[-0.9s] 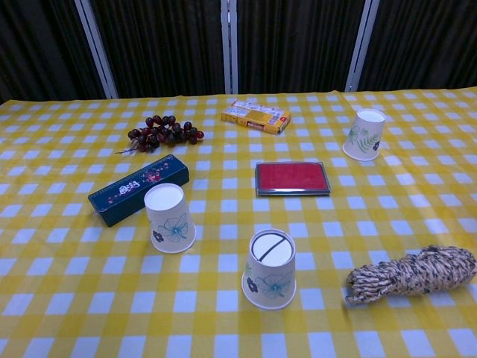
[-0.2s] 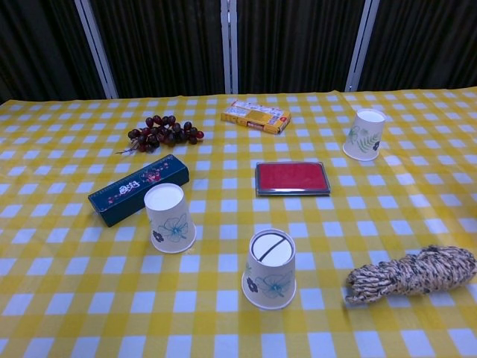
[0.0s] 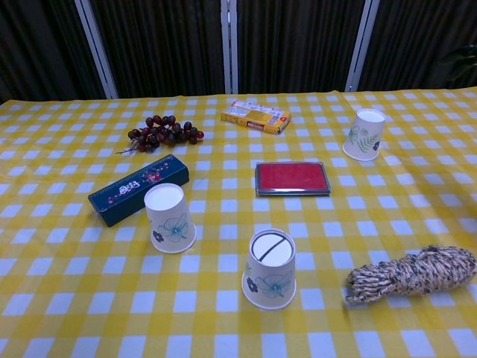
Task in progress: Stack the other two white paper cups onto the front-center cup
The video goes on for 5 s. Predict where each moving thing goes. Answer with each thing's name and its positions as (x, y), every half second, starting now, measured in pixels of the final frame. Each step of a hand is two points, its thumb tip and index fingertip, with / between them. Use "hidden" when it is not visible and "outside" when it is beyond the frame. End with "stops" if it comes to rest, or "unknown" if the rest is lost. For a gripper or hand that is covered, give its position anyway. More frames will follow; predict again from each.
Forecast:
white paper cup with green flower: (364, 135) (364, 135) (364, 135) (357, 131) (340, 123) (316, 165) (294, 199) (281, 216) (268, 257) (265, 268) (265, 268)
right robot hand: (476, 119)/(438, 62) (394, 128)/(372, 76) (378, 133)/(363, 100) (365, 125)/(356, 104) (353, 117)/(338, 92) (336, 159)/(304, 130) (318, 193)/(274, 163) (305, 213)/(259, 182) (322, 237)/(237, 165) (381, 206)/(288, 120) outside

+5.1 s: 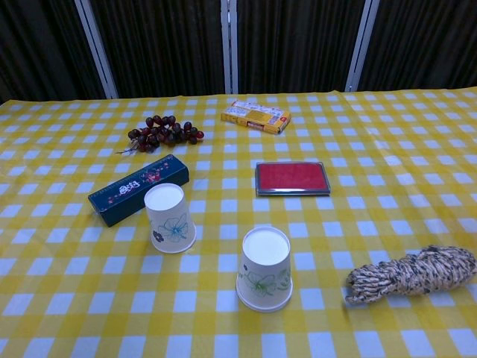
white paper cup with blue flower: (170, 219) (170, 218) (171, 218) (171, 216) (175, 190) (204, 170) (245, 204) (254, 226) (264, 266) stops
left robot hand: outside (86, 191)/(128, 140) (149, 218)/(190, 179) (162, 222)/(190, 195) (165, 196)/(188, 169) (192, 176)/(219, 142) (233, 213)/(265, 177) (242, 237)/(278, 204) (241, 283)/(298, 245) (208, 223)/(279, 143) (50, 150)/(80, 48)

